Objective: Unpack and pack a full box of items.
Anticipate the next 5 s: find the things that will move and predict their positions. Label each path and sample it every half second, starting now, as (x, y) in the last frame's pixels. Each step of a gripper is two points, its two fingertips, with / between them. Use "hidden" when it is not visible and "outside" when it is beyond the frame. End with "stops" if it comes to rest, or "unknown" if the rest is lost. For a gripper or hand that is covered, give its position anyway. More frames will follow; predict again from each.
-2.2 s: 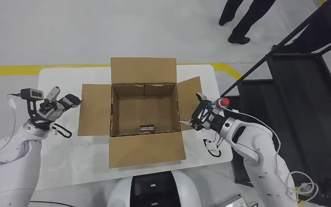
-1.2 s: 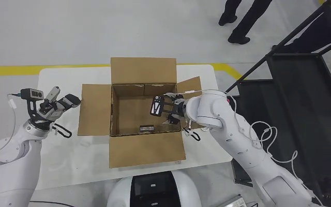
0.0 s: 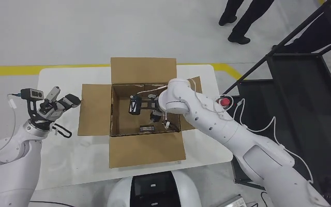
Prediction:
dark metal cylindrical sleeve: (147, 129) (147, 129) (147, 129) (146, 126) (146, 123) (148, 120) (149, 118) stops
robot's right gripper: (150, 126)/(153, 96) (148, 131)/(149, 103) (147, 136)/(148, 110) (147, 134)/(150, 110) (147, 127)/(149, 115) (149, 120)/(150, 108) (152, 121)/(153, 108) (157, 119)/(158, 107) (150, 124)/(153, 106) (148, 127)/(152, 102) (147, 123)/(149, 112)

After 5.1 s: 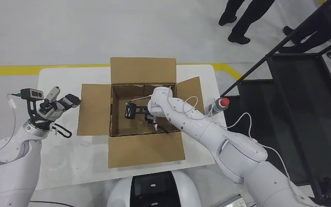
dark metal cylindrical sleeve: (150, 119) (155, 119) (161, 119) (164, 119) (178, 116) (200, 111) (220, 109) (225, 122) (227, 132) (223, 135) (219, 138)
robot's right gripper: (147, 122)/(148, 110) (151, 125)/(152, 112) (156, 124)/(160, 108) (156, 124)/(160, 108) (169, 115)/(175, 98) (213, 113)/(222, 100) (213, 113)/(223, 101) (226, 124)/(237, 113) (221, 137)/(230, 127) (217, 134)/(226, 125) (214, 140)/(222, 132)

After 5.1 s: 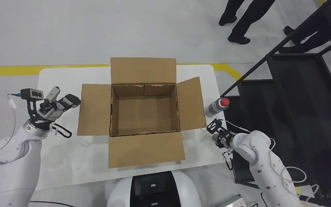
dark metal cylindrical sleeve: (218, 138) (215, 140) (215, 140) (215, 140) (215, 140) (215, 140) (216, 140) (218, 141) (217, 135) (215, 132) (203, 121)
robot's right gripper: (213, 141)/(221, 133) (209, 142)/(218, 134) (209, 151)/(225, 132) (216, 152)/(231, 131) (215, 151)/(230, 130) (207, 149)/(222, 130) (209, 146)/(221, 132) (213, 144)/(219, 135) (214, 141)/(220, 128) (210, 138)/(216, 124) (209, 129)/(217, 114)

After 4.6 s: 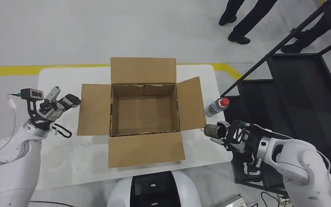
dark metal cylindrical sleeve: (214, 131) (200, 119) (181, 111) (168, 110) (160, 113) (158, 116) stops
robot's right gripper: (210, 138)/(216, 124) (204, 128)/(211, 112) (171, 118)/(176, 103) (169, 116)/(174, 102) (154, 119)/(157, 106) (150, 119)/(154, 108) (151, 123)/(157, 107) (143, 125)/(151, 94) (170, 120)/(188, 88) (172, 120)/(191, 89) (199, 113)/(225, 94)

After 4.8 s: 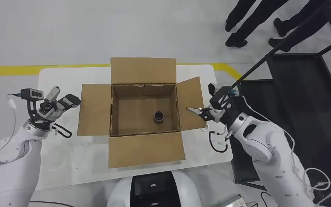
white tape roll: (205, 127) (205, 127) (205, 127) (205, 127) (205, 127) (205, 127) (205, 127) (205, 127) (206, 128) (209, 127) (216, 125)
robot's right gripper: (186, 110)/(210, 85) (211, 123)/(236, 112) (206, 130)/(230, 122) (206, 130)/(230, 122) (202, 129)/(224, 124) (205, 126)/(217, 125) (204, 127)/(215, 127) (204, 126)/(213, 126) (205, 128)/(209, 128) (212, 127)/(213, 127) (219, 122)/(219, 122)

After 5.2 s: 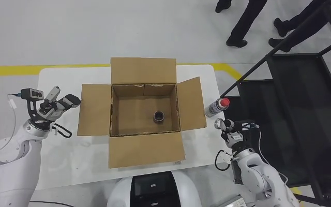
white tape roll: (218, 124) (209, 114) (204, 109) (186, 104) (161, 103) (144, 109) (140, 118) (137, 126) (137, 129) stops
robot's right gripper: (221, 121)/(221, 121) (214, 111)/(214, 111) (205, 105)/(205, 105) (193, 102)/(194, 102) (160, 98)/(160, 98) (146, 106)/(147, 106) (133, 115)/(151, 97) (170, 110)/(196, 89) (184, 110)/(211, 92) (217, 100)/(248, 91) (214, 112)/(240, 106)

